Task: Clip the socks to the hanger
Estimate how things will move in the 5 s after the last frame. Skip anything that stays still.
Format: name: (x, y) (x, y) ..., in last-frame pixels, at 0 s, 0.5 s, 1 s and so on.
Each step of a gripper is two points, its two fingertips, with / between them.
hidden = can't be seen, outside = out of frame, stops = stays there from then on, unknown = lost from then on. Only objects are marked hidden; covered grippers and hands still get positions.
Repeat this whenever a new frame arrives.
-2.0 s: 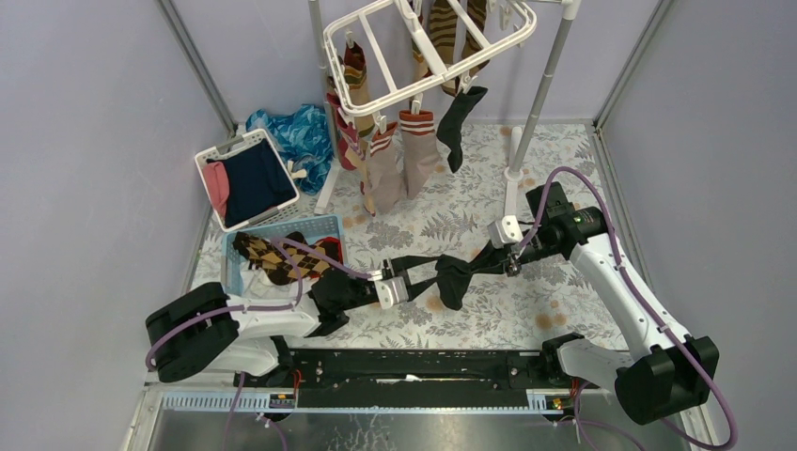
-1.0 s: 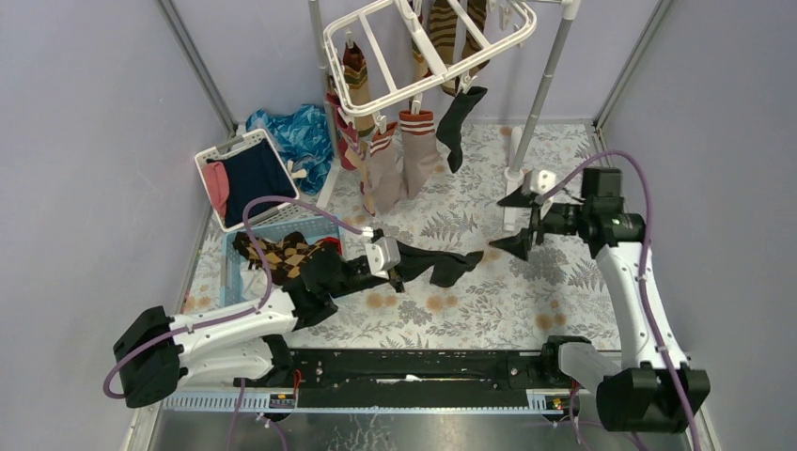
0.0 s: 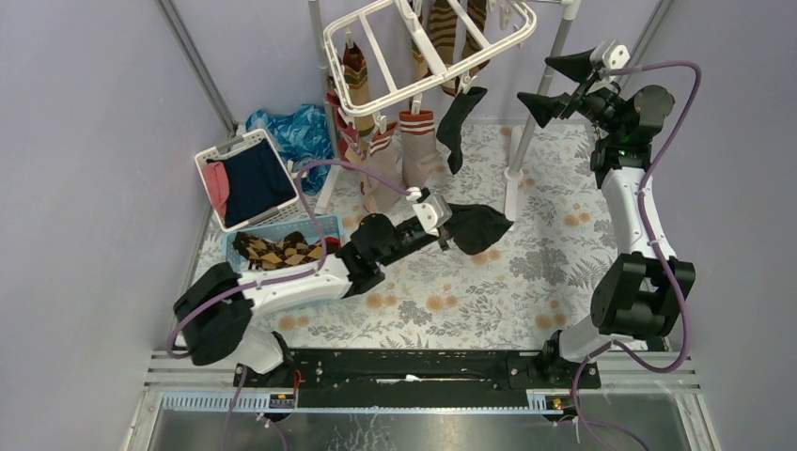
black sock: (479, 228) (486, 191) (487, 185) (487, 190) (487, 190) (486, 188) (486, 168) (495, 134) (500, 120) (497, 111) (496, 110)
white clip hanger: (428, 44) (428, 44) (428, 41) (428, 40) (428, 37) (426, 35) (423, 35) (418, 36) stops
robot's left gripper: (478, 205)/(478, 205) (484, 151)/(484, 151) (485, 160)/(485, 160) (484, 162)/(484, 162) (485, 163)/(485, 163) (485, 161)/(485, 161) (477, 145)/(477, 145) (491, 107)/(491, 107) (484, 86)/(484, 86) stops
robot's right gripper: (517, 92)/(544, 58) (508, 61)/(534, 29) (503, 36)/(527, 11) (499, 28)/(524, 8) (504, 18)/(526, 4) (507, 11)/(514, 6) (497, 26)/(503, 21) (495, 38)/(500, 33) (493, 45)/(498, 41) (491, 51)/(496, 46) (491, 51)/(496, 47)

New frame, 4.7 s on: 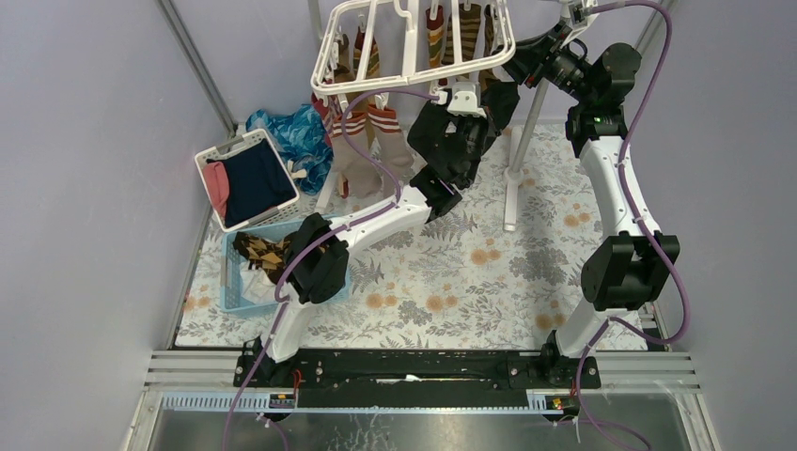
black sock: (497, 111) (495, 109) (493, 107) (492, 106) (493, 106) (482, 101) (482, 97) (489, 99) (495, 104) (501, 101) (506, 97)
robot's left gripper: (482, 89)/(482, 89) (480, 88)/(480, 88) (478, 88)/(478, 88) (478, 85)/(478, 85) (480, 86)/(480, 86) (478, 76)/(478, 76) (477, 75)/(477, 75) (476, 77)/(480, 76) (466, 97)/(492, 96) (449, 144)/(481, 165) (374, 222)/(401, 245)
robot's right gripper: (491, 51)/(496, 47) (491, 51)/(496, 47) (490, 53)/(495, 49) (490, 55)/(494, 51) (489, 57)/(493, 52) (488, 59)/(493, 54) (485, 64)/(493, 54) (480, 72)/(496, 50) (510, 86)/(527, 60) (546, 134)/(563, 115) (553, 196)/(586, 184)

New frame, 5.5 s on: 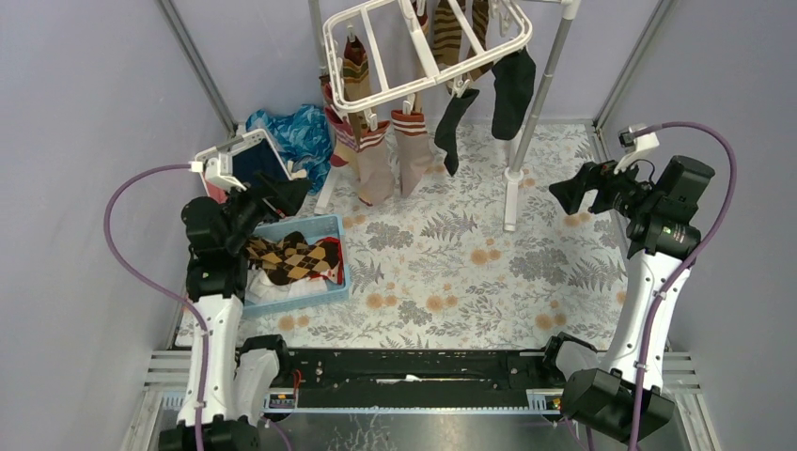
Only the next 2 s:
robot's left gripper: (284, 184)/(310, 179) (267, 185)/(301, 189) (271, 195)/(307, 199) (267, 188)/(303, 195) (267, 189)/(303, 196)
robot's right gripper: (551, 185)/(584, 176) (570, 153)/(606, 144) (566, 158)/(602, 147) stops

